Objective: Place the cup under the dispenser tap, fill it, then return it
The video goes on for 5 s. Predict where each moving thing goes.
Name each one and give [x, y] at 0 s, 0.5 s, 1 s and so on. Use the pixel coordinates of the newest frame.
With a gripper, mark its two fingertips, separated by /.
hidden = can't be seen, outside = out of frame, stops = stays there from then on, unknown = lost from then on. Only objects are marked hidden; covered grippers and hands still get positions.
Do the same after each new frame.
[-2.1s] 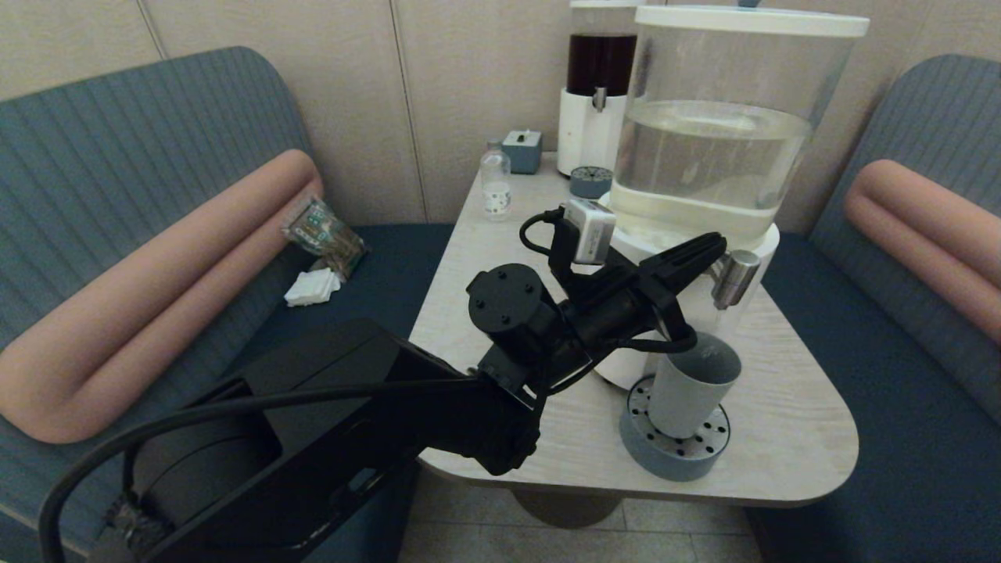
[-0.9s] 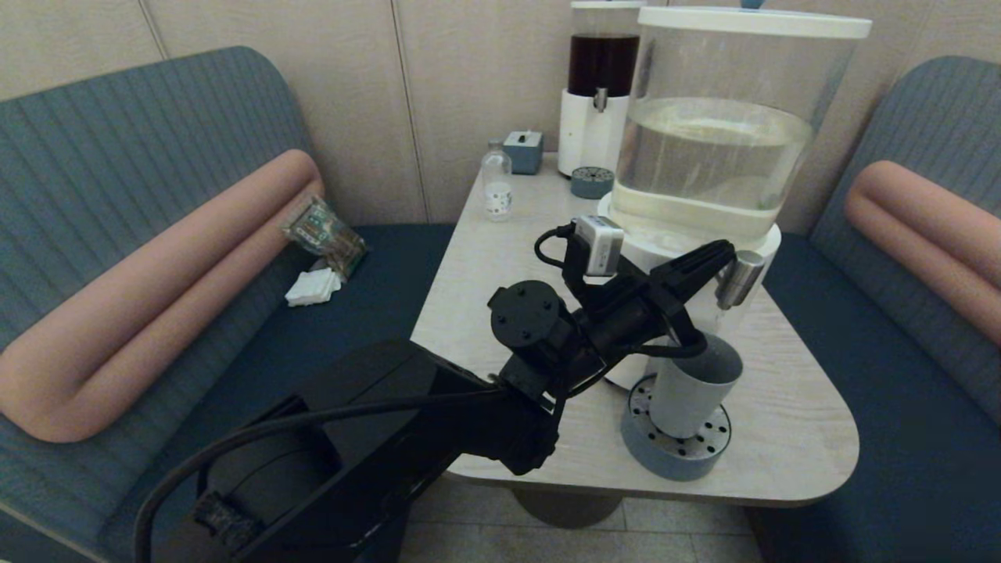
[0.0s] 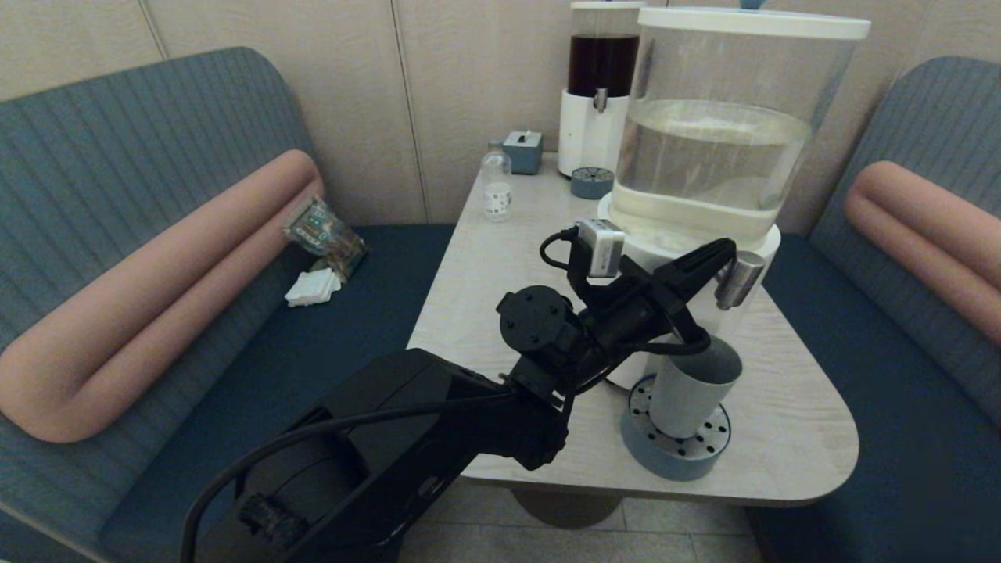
robot's left gripper: [729, 251]/[730, 252] [730, 244]/[731, 245] [706, 235]/[708, 236] [554, 52]/[556, 51] [413, 357]/[420, 379] [468, 381]/[504, 493] [560, 338]/[609, 450] [615, 348]/[661, 440] [645, 359]/[691, 443] [656, 355]/[708, 427] [676, 349]/[731, 418]

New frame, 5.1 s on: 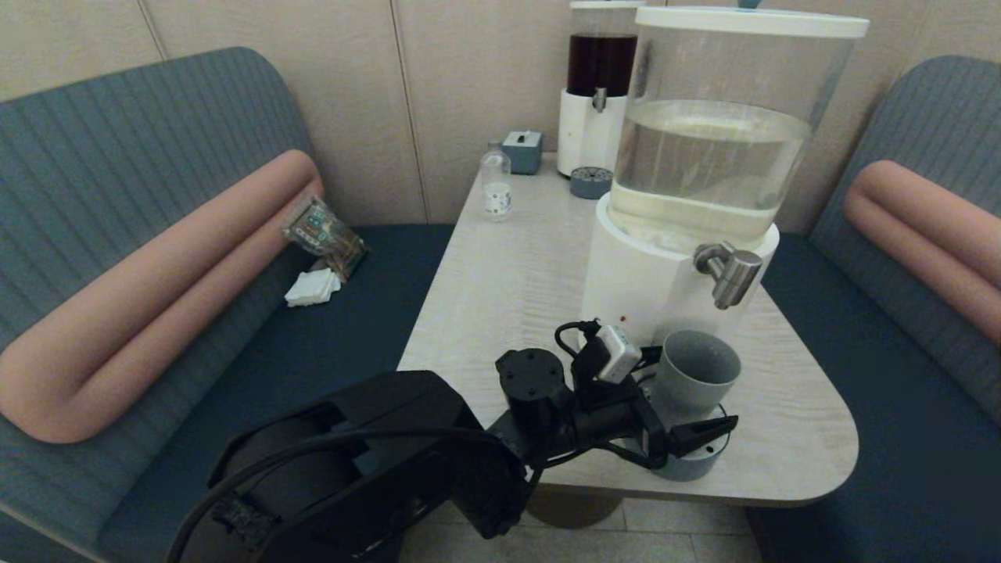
grey cup: [693, 385] [678, 385] [663, 386] [643, 383] [557, 326] [498, 291] [496, 298] [494, 303] stops
robot's left gripper: [679, 348]/[735, 416] [692, 358]/[733, 407] [694, 359]/[730, 400] [638, 353]/[672, 392] [520, 288]/[546, 311] [496, 272]/[520, 290] [495, 283]/[519, 300] [496, 289]/[519, 305] [491, 284]/[522, 307] [486, 294]/[521, 320] [471, 317]/[510, 345]

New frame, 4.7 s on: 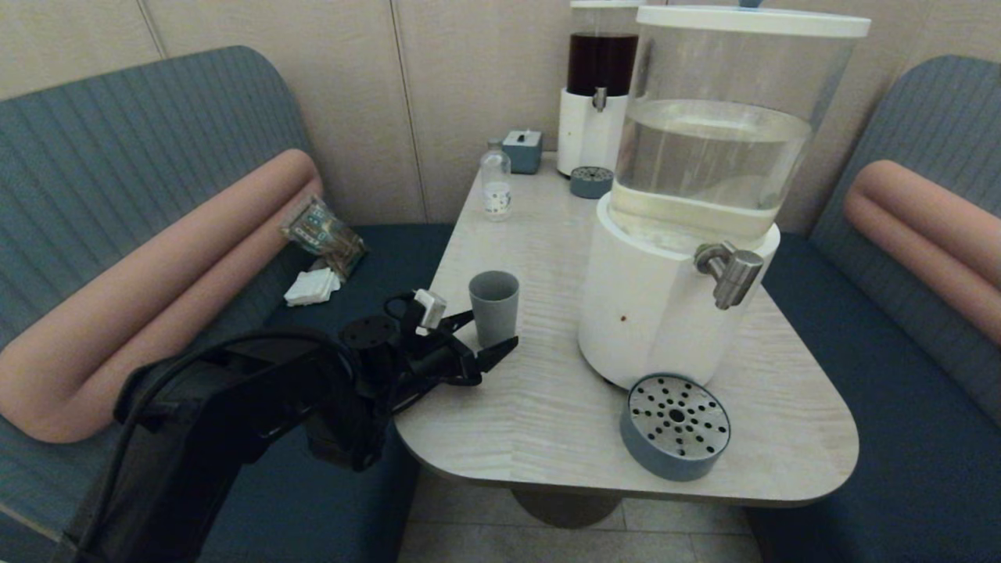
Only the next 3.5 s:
robot's left gripper: [480, 311]/[517, 337] [460, 320]/[501, 351] [413, 284]/[439, 302] [158, 171]/[160, 171] outside outside outside outside

